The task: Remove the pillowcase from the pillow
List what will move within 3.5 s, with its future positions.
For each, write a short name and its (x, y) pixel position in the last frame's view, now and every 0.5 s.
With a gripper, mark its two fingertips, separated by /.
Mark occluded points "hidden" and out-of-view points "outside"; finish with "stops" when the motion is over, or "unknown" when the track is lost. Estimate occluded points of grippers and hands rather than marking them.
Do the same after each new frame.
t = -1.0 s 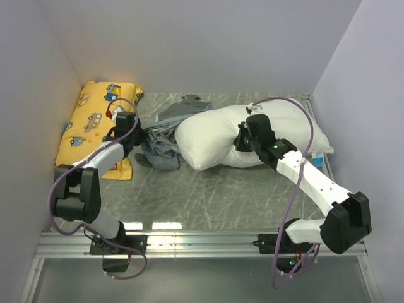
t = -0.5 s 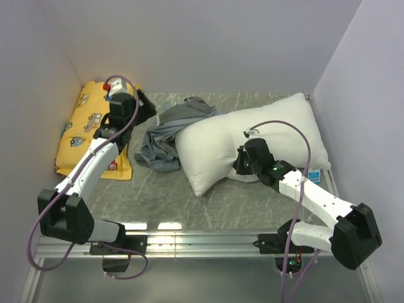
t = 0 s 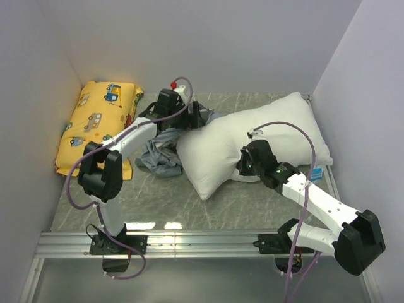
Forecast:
white pillow: (251, 141) (249, 142) (249, 142) (265, 135) (256, 122) (238, 124) (234, 125) (234, 125)
grey pillowcase: (171, 140) (170, 143) (169, 146) (166, 142) (169, 149) (169, 160) stops
robot's left gripper: (186, 123)/(204, 124) (195, 126)/(196, 126) (189, 126)/(190, 126) (143, 108)/(144, 107) (156, 134)/(157, 134) (163, 149)/(168, 147) (154, 145)/(168, 140) (146, 130)/(162, 126)
robot's right gripper: (238, 166)/(238, 166) (218, 152)/(234, 149) (204, 150)/(204, 150) (235, 138)/(235, 138) (236, 99)/(236, 99) (192, 106)/(192, 106) (184, 109)/(191, 110) (209, 112)/(223, 114)

